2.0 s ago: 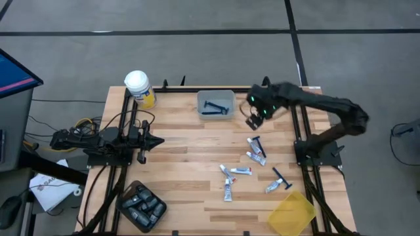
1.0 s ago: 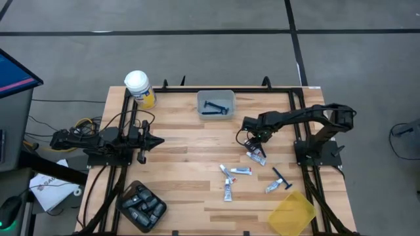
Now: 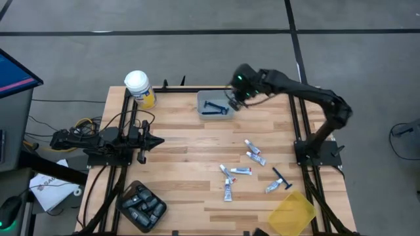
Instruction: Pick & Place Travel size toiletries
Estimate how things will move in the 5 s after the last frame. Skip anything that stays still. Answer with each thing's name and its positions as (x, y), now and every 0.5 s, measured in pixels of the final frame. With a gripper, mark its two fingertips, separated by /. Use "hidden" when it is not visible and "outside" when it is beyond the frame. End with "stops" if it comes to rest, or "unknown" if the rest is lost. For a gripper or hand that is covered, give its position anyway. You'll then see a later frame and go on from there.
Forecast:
dark blue razor: (238, 104) (225, 108) (213, 112) stops
dark blue razor: (282, 178) (282, 178) (282, 178) (282, 178) (282, 178) (282, 178) (282, 178) (282, 178) (281, 176) (267, 140) (243, 100)
robot's right gripper: (235, 95)/(236, 94) (206, 94)/(207, 93) (206, 107)/(207, 106) (208, 108)/(209, 106) (231, 119)/(234, 113) (263, 151)/(270, 146) (273, 171)/(279, 167) (276, 174)/(278, 171) (275, 166)/(275, 165) (261, 135)/(261, 134) (235, 79)/(236, 79)

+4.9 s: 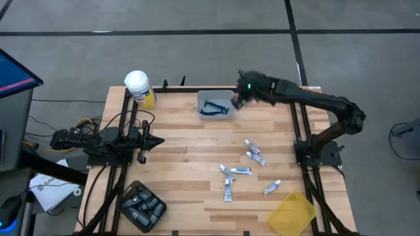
dark blue razor: (247, 102) (226, 94) (220, 103) stops
small toothpaste tube: (272, 187) (272, 187) (272, 187) (272, 187) (272, 187) (272, 187) (272, 187) (272, 187) (272, 187) (272, 187) (264, 182)
robot's right gripper: (239, 88)/(239, 88) (219, 81)/(219, 81) (214, 94)/(214, 94) (213, 97)/(214, 96) (210, 96)/(214, 88) (238, 110)/(243, 101) (272, 152)/(277, 144) (277, 181)/(277, 171) (279, 184)/(276, 175) stops

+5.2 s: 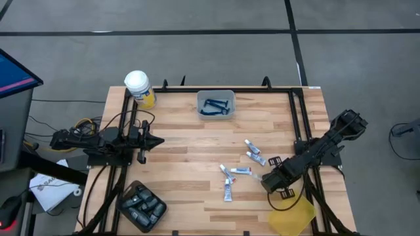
small toothpaste tube: (259, 178) (258, 176) (258, 176) (258, 176) hidden (259, 170) (283, 197) hidden hidden hidden (293, 214)
robot's right gripper: (279, 182)/(278, 180) (273, 181)/(273, 178) (270, 185)/(271, 175) (264, 185)/(265, 176) (264, 181)/(265, 177) (262, 180)/(263, 178) (291, 203)/(290, 201) (304, 211)/(303, 209) (301, 212)/(299, 208) (297, 219)/(293, 207) (268, 172)/(270, 162)

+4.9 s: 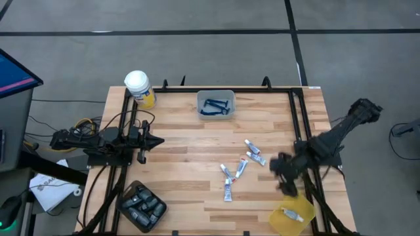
small toothpaste tube: (253, 147) (253, 147) (253, 147) (253, 147) (253, 147) (244, 131) (264, 160) (285, 189) hidden hidden hidden
robot's right gripper: (275, 189)/(275, 177) (249, 144)/(255, 136) (246, 145)/(251, 137) (243, 146)/(248, 138) (244, 144)/(245, 142) (233, 126)/(234, 125) (252, 130)/(253, 129) (272, 176)/(271, 174) (285, 211)/(285, 209) (281, 216)/(281, 213) (281, 217)/(282, 214)

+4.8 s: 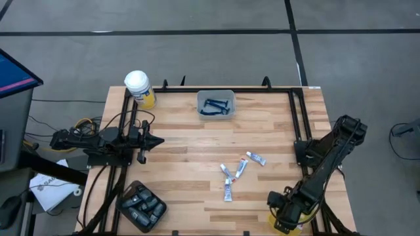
small toothpaste tube: (256, 158) (256, 158) (256, 158) (256, 158) (256, 158) (257, 157) (267, 149) (291, 133) stops
robot's right gripper: (280, 217)/(281, 215) (281, 218)/(282, 214) (271, 190)/(274, 179) (251, 151)/(254, 141) (245, 155)/(247, 146) (246, 155)/(248, 149) (245, 146)/(245, 146) (261, 120)/(261, 119) (280, 122)/(289, 119) (285, 128)/(293, 126) (286, 128)/(294, 127)

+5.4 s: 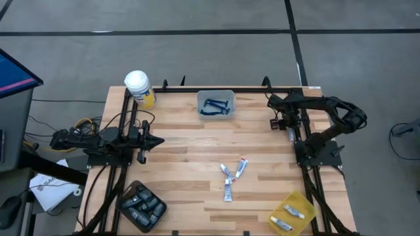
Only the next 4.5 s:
small toothpaste tube: (291, 133) (290, 133) (278, 132) (264, 131) (244, 130) (246, 136) (266, 173) (285, 209) (293, 218) (295, 218)
robot's right gripper: (287, 131)/(293, 130) (284, 129)/(288, 128) (282, 129)/(284, 128) (257, 126)/(259, 125) (232, 120)/(233, 119) (246, 130)/(245, 128) (260, 169)/(259, 167) (274, 200)/(275, 199) (282, 209)/(283, 208) (283, 212)/(284, 211)

